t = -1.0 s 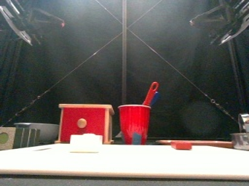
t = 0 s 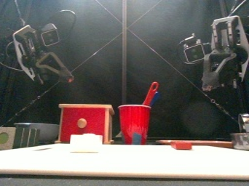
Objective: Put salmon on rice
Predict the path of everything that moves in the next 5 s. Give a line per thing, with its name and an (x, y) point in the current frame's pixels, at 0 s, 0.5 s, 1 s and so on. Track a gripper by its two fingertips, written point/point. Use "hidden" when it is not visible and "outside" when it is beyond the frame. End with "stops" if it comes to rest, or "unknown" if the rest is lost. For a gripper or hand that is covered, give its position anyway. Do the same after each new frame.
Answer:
red toy salmon slice: (181, 145) (181, 145) (181, 145) (181, 145) (181, 145) (180, 145) (180, 145) (180, 145) (181, 145) (175, 142) (146, 127)
left gripper: (72, 80)/(70, 82) (71, 84)/(69, 85) (68, 88)/(66, 89) (67, 90)/(65, 91) (66, 92)/(64, 93) (64, 93)/(63, 95) (64, 95)/(62, 96) (63, 96)/(61, 97) (62, 97)/(60, 98) stops
right gripper: (205, 90)/(208, 90) (193, 104)/(202, 109) (181, 122)/(198, 130) (171, 137)/(192, 141) (164, 138)/(186, 140) (157, 132)/(178, 136) (166, 139)/(187, 141) (170, 140)/(191, 142) (178, 139)/(197, 139) (175, 146)/(194, 145) (143, 130)/(162, 130)

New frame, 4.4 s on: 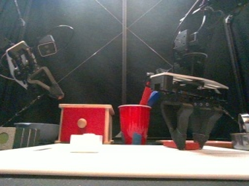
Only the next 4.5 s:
red toy salmon slice: (181, 145) (152, 130) (123, 116) (106, 114) (98, 121) (92, 127) (91, 129) stops
left gripper: (62, 97)/(60, 99) (61, 98)/(60, 100) (61, 99)/(59, 101) (59, 101)/(57, 102) (57, 102)/(55, 103) (56, 103)/(54, 104) (56, 103)/(54, 104) (56, 103)/(54, 104) (55, 104)/(53, 105) (53, 102)/(50, 103)
right gripper: (182, 150)/(200, 148) (150, 133)/(169, 133) (118, 116)/(138, 118) (99, 115)/(120, 117) (88, 124)/(111, 125) (81, 131)/(105, 132) (76, 131)/(108, 133) (72, 125)/(108, 128) (85, 115)/(97, 116) (89, 119)/(93, 119)

